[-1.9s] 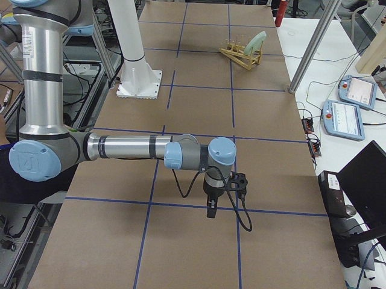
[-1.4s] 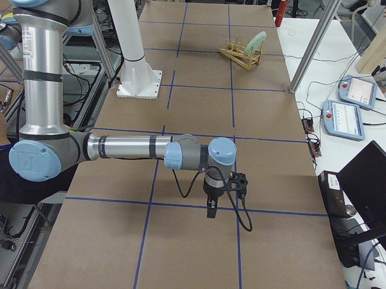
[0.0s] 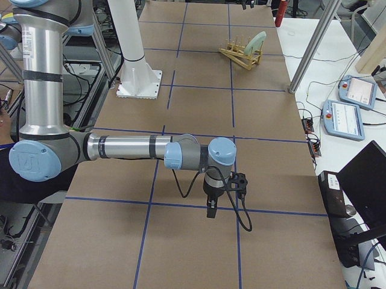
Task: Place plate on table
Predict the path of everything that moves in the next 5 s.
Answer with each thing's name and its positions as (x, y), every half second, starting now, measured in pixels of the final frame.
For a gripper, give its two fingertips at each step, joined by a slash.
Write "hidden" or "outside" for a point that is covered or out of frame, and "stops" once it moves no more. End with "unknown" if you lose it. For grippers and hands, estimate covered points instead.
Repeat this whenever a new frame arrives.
pale green plate: (255, 44) (255, 44) (255, 44) (255, 44) (256, 43) (257, 43) (257, 35) (256, 21) (242, 23) (221, 35) (203, 46)
right gripper: (244, 9)/(253, 7) (249, 26)/(258, 22) (252, 31)/(262, 27) (255, 34)/(264, 30) (258, 34)/(264, 31) (261, 33)/(264, 31) (262, 25)/(263, 23) (261, 10)/(263, 9) (246, 16)/(247, 15) (223, 35)/(223, 33) (203, 51)/(201, 49)

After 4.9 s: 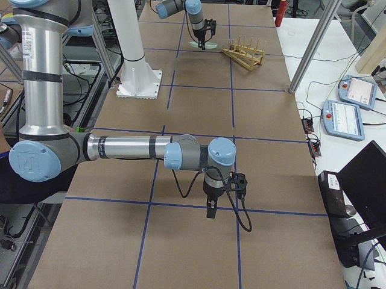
pale green plate: (204, 45) (200, 54) (197, 64) (195, 70) stops
right gripper: (204, 49)/(203, 48) (197, 60)/(196, 58) (191, 70)/(190, 68) (196, 68)/(195, 66) (212, 56)/(209, 54) outside outside outside outside outside outside

